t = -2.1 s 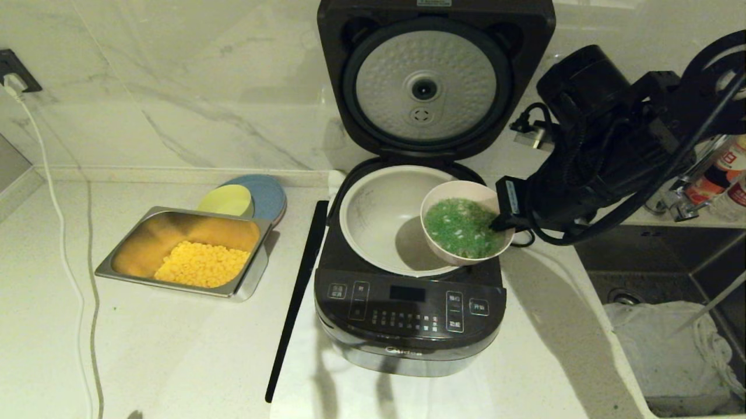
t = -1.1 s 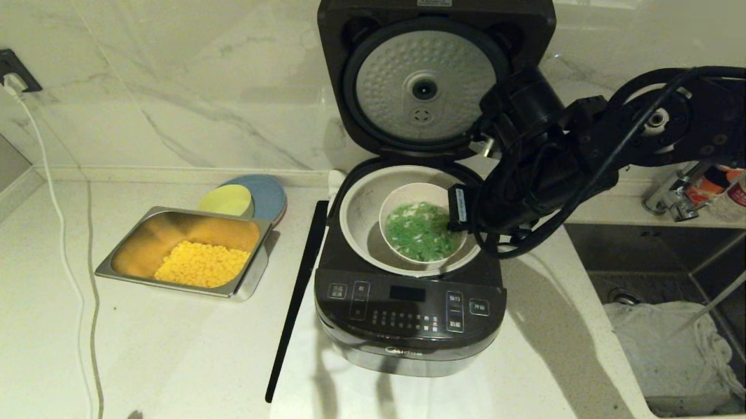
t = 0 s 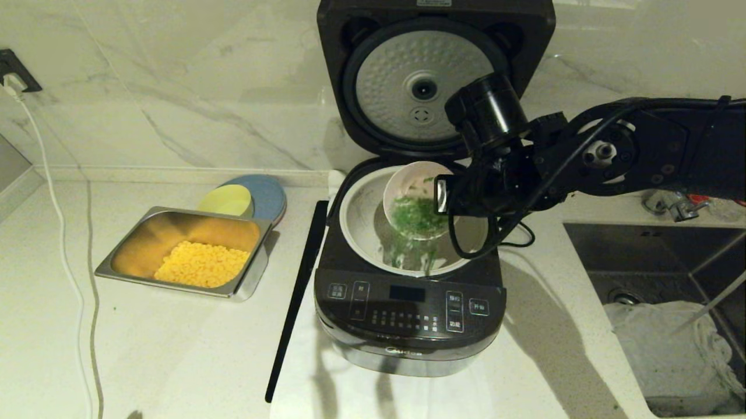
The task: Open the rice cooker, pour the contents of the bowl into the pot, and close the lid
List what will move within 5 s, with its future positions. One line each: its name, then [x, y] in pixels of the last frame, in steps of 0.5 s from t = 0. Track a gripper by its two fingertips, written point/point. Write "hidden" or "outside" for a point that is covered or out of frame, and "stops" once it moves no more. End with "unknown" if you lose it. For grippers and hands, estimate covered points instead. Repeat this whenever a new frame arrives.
pink bowl: [421, 201] [419, 186] [418, 170] [416, 156] [420, 157] [444, 158] [528, 185] [633, 243] [699, 273] [715, 270] [740, 289]
chopped greens in water: [415, 226] [413, 231] [411, 237] [409, 242] stops
robot's right gripper: [444, 198]/[448, 198] [445, 179]/[449, 179] [449, 162]/[453, 162] [445, 148]/[448, 148] [445, 152]/[449, 152] [462, 141]/[466, 142] [547, 178]/[551, 178] [657, 257]/[661, 258] [724, 291]/[728, 294] [730, 287]/[734, 290] outside

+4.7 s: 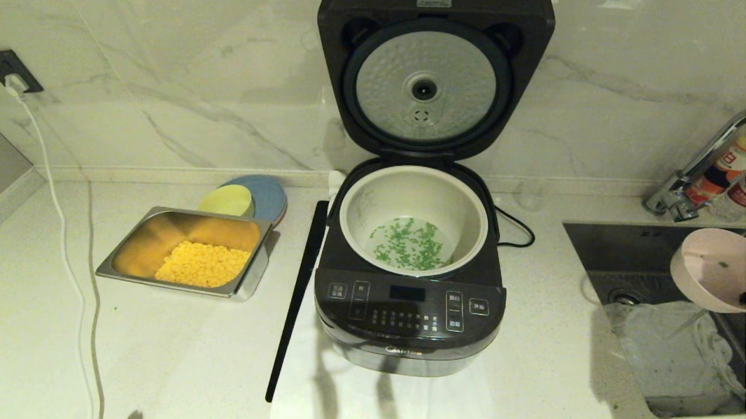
pink bowl: [718, 270] [745, 293] hidden hidden hidden [745, 298] [745, 294] [744, 297] [711, 281] [678, 265] [630, 250]
robot's right gripper: [735, 292]/[738, 295] outside outside outside outside outside outside outside [731, 307]/[734, 309] [690, 283]/[693, 286] [647, 258]/[650, 260]

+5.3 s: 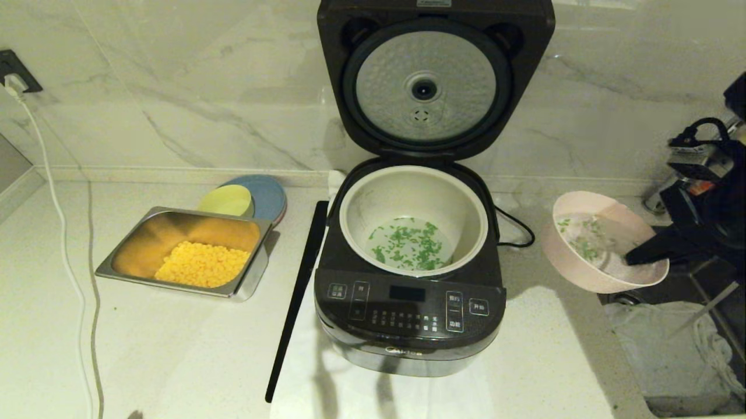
pink bowl: [605, 242] [517, 245] [468, 243] [438, 240] [409, 236] [406, 227] [414, 215] [421, 205] [419, 177] [420, 150] [414, 152]
robot's right gripper: [617, 257]/[620, 259] [536, 248]/[540, 249] [467, 249]/[470, 250] [432, 255]/[435, 255] [418, 252]/[421, 252] [425, 230]/[428, 230] [446, 210]/[449, 210] [447, 196]/[450, 196] [446, 168]/[449, 168] [451, 138]/[455, 138] [447, 129]/[451, 129]

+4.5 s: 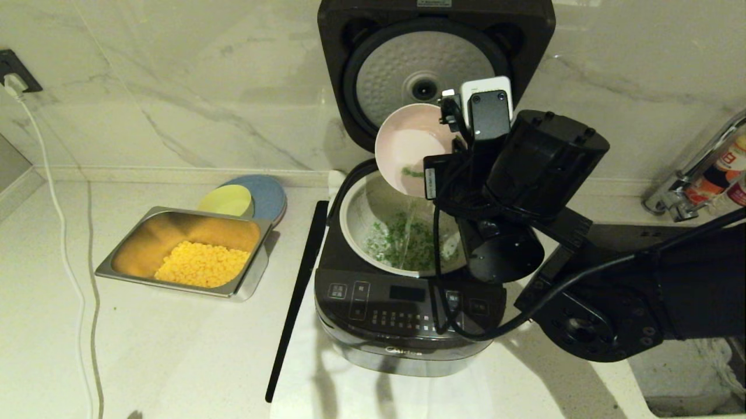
pink bowl: [421, 150] [414, 152] [408, 153] [419, 146] [442, 147] [589, 211] [705, 267] [726, 297] hidden hidden hidden
robot's right gripper: [451, 139]/[455, 138] [448, 129]/[452, 129] [441, 140]/[444, 139] [451, 131]/[455, 130] [474, 136]/[478, 136] [602, 208]/[607, 209] [732, 276]/[736, 278] outside outside outside outside

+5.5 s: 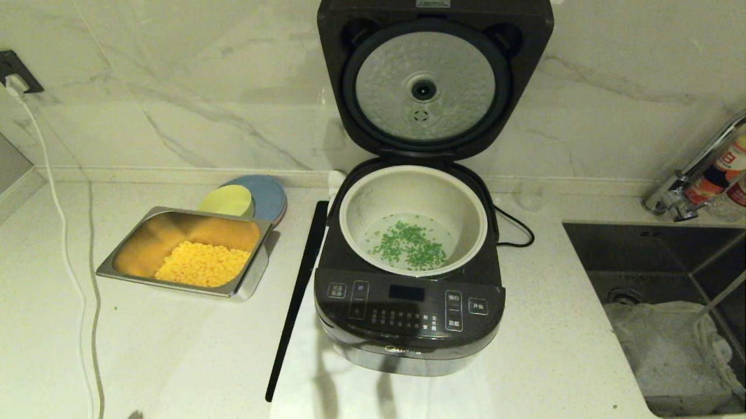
pink bowl: hidden [745, 294] [745, 287] [745, 283] [745, 286] [713, 266] [673, 243] [622, 221] [544, 208] [487, 204] [449, 202]
robot's right gripper: outside outside outside outside outside [726, 285]/[728, 287] [690, 256]/[693, 259] [642, 234]/[645, 236] [559, 207]/[562, 208] [483, 200]/[486, 201] [450, 198]/[453, 199]

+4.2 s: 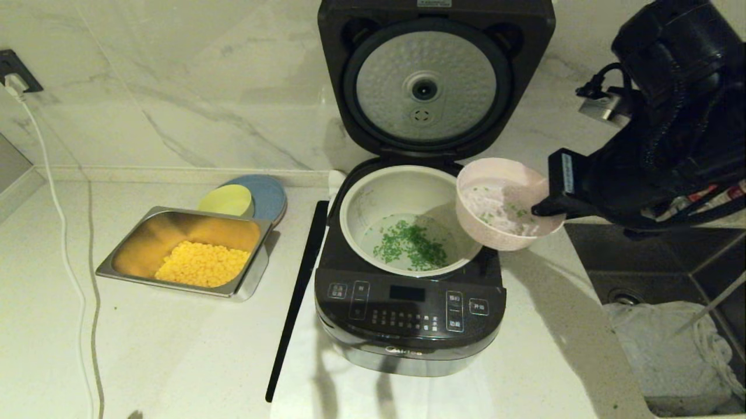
pink bowl: [509, 205] [471, 203] [434, 201] [418, 196] [413, 191] [415, 170] [421, 143] [425, 133] [419, 133] [410, 143] [417, 121]
robot's right gripper: [528, 209]/[531, 210] [468, 198]/[471, 199] [443, 199]/[446, 199] [443, 195]/[446, 196] [440, 185]/[443, 185] [441, 165]/[444, 165] [448, 139]/[451, 139] [455, 128]/[459, 128] [450, 122]/[454, 122] [438, 137]/[442, 137] [448, 111]/[451, 111]

